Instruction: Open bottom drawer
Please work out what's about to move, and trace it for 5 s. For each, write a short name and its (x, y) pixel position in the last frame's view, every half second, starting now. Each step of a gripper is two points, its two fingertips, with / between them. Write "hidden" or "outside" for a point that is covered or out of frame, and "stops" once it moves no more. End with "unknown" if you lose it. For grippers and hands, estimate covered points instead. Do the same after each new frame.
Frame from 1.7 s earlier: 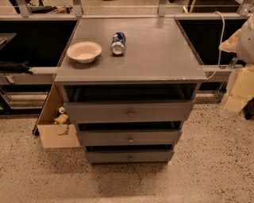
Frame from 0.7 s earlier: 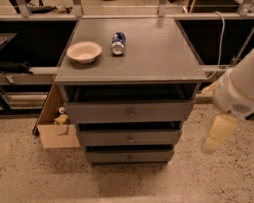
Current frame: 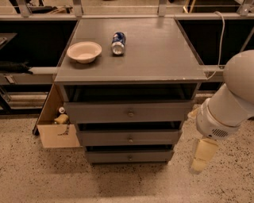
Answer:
robot gripper with yellow fingers: (188, 115)/(194, 172) (175, 133)/(185, 184) (163, 146)/(174, 193) (152, 158)/(164, 199) (149, 162)/(161, 200) (150, 162)/(163, 198) (151, 163)/(164, 195) (150, 156)/(163, 186) (150, 155)/(163, 185) (150, 152)/(161, 181) (149, 148)/(159, 177)

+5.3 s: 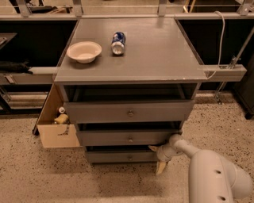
gray wooden drawer with knob: (130, 152) (130, 153) (130, 154) (130, 155) (130, 157) (130, 157) (130, 158) (130, 158) (130, 158) (130, 159) (130, 163)
robot gripper with yellow fingers: (148, 146)/(157, 174) (148, 148)/(154, 169) (148, 150)/(151, 164) (148, 152)/(149, 162) (148, 155)/(149, 164) (148, 155)/(150, 166) (148, 155)/(152, 172) (148, 156)/(152, 176) (148, 156)/(153, 180) (147, 159)/(153, 180) (147, 165)/(149, 175)

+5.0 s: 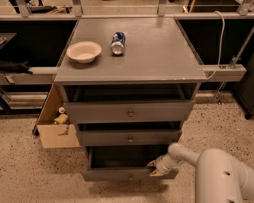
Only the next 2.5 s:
gray wooden drawer with knob: (130, 163) (130, 166) (130, 169) (131, 170) stops
robot gripper with yellow fingers: (147, 165)/(149, 175) (148, 171)/(150, 181) (148, 176)/(150, 186) (148, 179)/(150, 189) (148, 180)/(150, 191) (148, 181)/(150, 192)

